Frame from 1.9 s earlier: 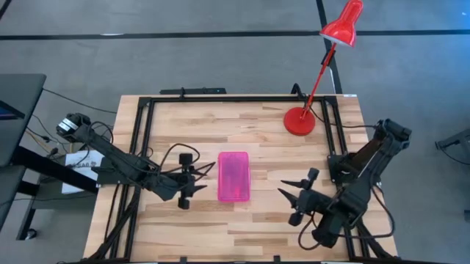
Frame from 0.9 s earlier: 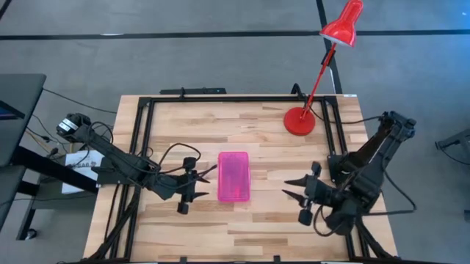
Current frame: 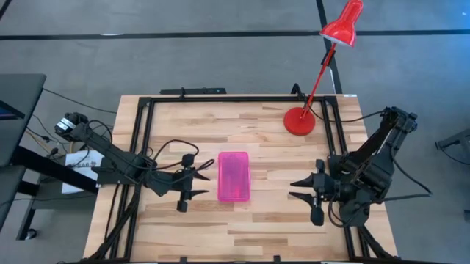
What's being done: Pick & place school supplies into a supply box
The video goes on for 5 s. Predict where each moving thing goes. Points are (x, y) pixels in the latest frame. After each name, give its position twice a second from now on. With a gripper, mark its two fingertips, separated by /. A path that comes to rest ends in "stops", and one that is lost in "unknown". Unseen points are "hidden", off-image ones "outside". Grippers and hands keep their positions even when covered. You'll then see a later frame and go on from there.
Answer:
robot's left gripper: (211, 180)/(210, 190) (205, 156)/(205, 167) (188, 149)/(188, 159) (176, 147)/(175, 157) (170, 152)/(168, 162) (171, 152)/(169, 162) (172, 153)/(171, 163) (172, 145)/(172, 154) (181, 149)/(180, 158) (184, 152)/(184, 161) (185, 152)/(184, 161)

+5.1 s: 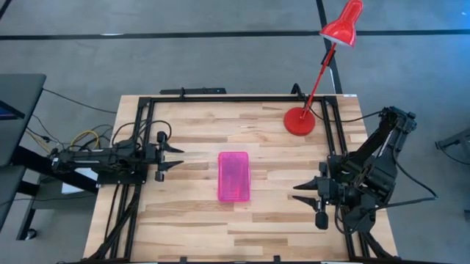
robot's right gripper: (292, 196)/(293, 188) (292, 196)/(292, 188) (284, 188)/(285, 180) (275, 176)/(277, 168) (251, 179)/(249, 171) (273, 168)/(272, 160) (291, 161)/(289, 154) (297, 160)/(295, 154) (300, 160)/(298, 154) (300, 163)/(298, 157) (294, 155)/(293, 149)

